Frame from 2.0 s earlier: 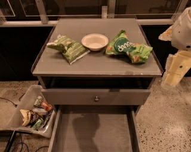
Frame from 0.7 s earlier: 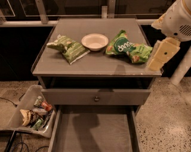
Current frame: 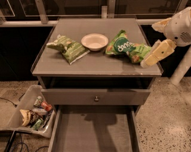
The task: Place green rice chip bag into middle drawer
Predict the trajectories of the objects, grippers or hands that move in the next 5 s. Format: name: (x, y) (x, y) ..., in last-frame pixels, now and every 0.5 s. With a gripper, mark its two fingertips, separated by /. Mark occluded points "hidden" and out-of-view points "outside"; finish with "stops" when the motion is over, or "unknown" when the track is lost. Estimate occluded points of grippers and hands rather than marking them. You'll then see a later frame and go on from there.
robot gripper: (143, 65)/(152, 26) (140, 64)/(151, 25) (134, 59)/(149, 22) (128, 55)/(144, 20) (125, 56)/(139, 22) (124, 57)/(137, 26) (124, 59)/(137, 31) (124, 59)/(136, 34) (124, 59)/(134, 37) (125, 55)/(130, 42) (126, 52)/(130, 43)

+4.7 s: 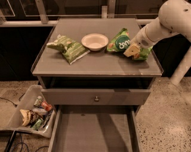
green rice chip bag: (130, 46) (130, 46) (130, 45) (132, 46) (137, 48) (143, 53) (146, 62) (144, 76) (140, 84) (133, 99) (124, 116)
robot gripper: (125, 54)/(130, 42) (127, 51)/(130, 43) (127, 50)/(130, 43) (129, 49)/(132, 43) (135, 50)/(138, 42) (141, 55)/(145, 47) (145, 64)/(150, 56) (143, 77)/(148, 69) (140, 86)/(144, 78) (134, 101)/(138, 93) (126, 120)/(129, 112)

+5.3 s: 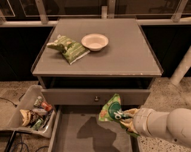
green rice chip bag: (119, 116) (116, 116) (113, 116) (108, 117) (105, 121) (103, 123) (102, 124) stops
robot gripper: (120, 121)/(123, 113) (117, 120)/(120, 113) (114, 120)/(117, 113) (110, 121)/(112, 114) (106, 125)/(108, 118) (103, 126)/(105, 120) (102, 127)/(104, 121) (102, 128)/(104, 122) (102, 128)/(104, 122) (102, 129)/(105, 121) (101, 132)/(107, 119)

